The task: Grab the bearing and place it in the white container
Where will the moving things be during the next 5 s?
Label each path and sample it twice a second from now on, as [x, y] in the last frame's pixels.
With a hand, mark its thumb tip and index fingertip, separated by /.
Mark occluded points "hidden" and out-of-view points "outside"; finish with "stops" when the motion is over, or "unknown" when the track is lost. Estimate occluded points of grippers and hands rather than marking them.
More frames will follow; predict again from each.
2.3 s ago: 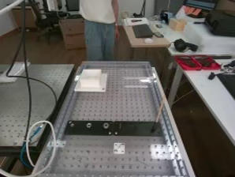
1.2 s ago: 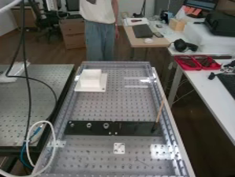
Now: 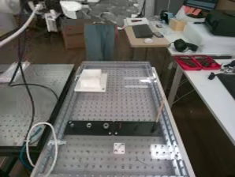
five-fingered robot hand: [122, 26]/[138, 13] [113, 57]/[129, 46] [103, 88]/[120, 79] [100, 112]/[116, 102] [102, 131]/[115, 119] [112, 140]/[126, 128] [119, 144]/[132, 133] [119, 148]/[131, 137] [119, 150]/[131, 138] [120, 151]/[131, 139] [120, 152]/[132, 140]
human hand, black glove on the left: outside outside [98, 2]/[104, 5] [99, 7]/[104, 9] [101, 14]/[104, 17] [103, 20]/[108, 22] [104, 23]/[109, 25] [105, 25]/[110, 29] [105, 26]/[110, 30] stops
human hand, bare on the right: [116, 36]/[117, 39] [115, 36]/[116, 40] [115, 36]/[116, 40] [110, 36]/[111, 40] [104, 36]/[105, 40] [101, 36]/[103, 39] stops

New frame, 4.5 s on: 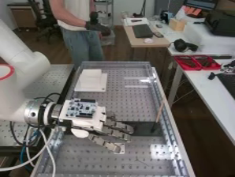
five-fingered robot hand: [120, 151]/[131, 139] [120, 152]/[132, 140] [121, 152]/[133, 141] [121, 153]/[133, 141] [122, 153]/[133, 141] [122, 153]/[133, 142] [123, 152]/[134, 141] [124, 151]/[135, 139] [123, 140]/[134, 128] [116, 115]/[127, 103] [110, 93]/[119, 84]
human hand, black glove on the left: [105, 27]/[111, 31] [105, 28]/[111, 32] [105, 27]/[111, 31] [105, 27]/[111, 31] [105, 27]/[111, 31] [105, 27]/[111, 31] [105, 27]/[111, 31] [106, 25]/[111, 29] [103, 17]/[109, 21] [99, 10]/[104, 12] [95, 7]/[100, 9]

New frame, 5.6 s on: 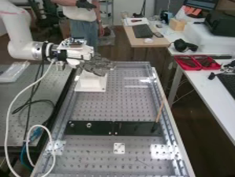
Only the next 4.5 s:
five-fingered robot hand: [104, 75]/[111, 69] [99, 74]/[105, 68] [97, 77]/[105, 70] [98, 80]/[107, 73] [105, 65]/[115, 57] [122, 57]/[131, 47] [140, 58]/[150, 47] [143, 57]/[154, 46] [139, 53]/[150, 40] [137, 53]/[147, 41]
human hand, bare on the right: [99, 33]/[101, 37] [99, 33]/[101, 37] [100, 33]/[101, 37] [104, 33]/[106, 36] [122, 30]/[128, 31] [133, 30]/[141, 30] [134, 30]/[143, 31] outside outside outside

